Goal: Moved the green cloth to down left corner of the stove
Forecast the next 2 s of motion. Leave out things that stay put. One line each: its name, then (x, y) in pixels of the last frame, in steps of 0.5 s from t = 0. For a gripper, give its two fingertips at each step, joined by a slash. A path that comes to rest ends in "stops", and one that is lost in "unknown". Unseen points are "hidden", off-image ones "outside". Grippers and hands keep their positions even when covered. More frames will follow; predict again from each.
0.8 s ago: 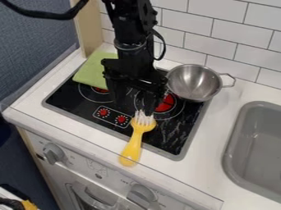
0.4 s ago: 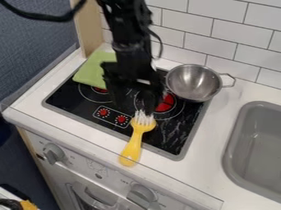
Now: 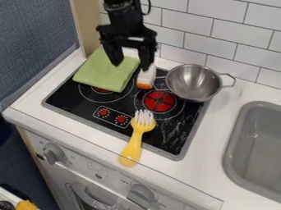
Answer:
green cloth: (107, 71) (107, 72) (107, 72) (104, 76) (98, 82)
black robot gripper: (116, 65)/(145, 70) (107, 66)/(133, 71) (97, 66)/(120, 73) (91, 70)/(112, 77) (86, 75)/(106, 84)

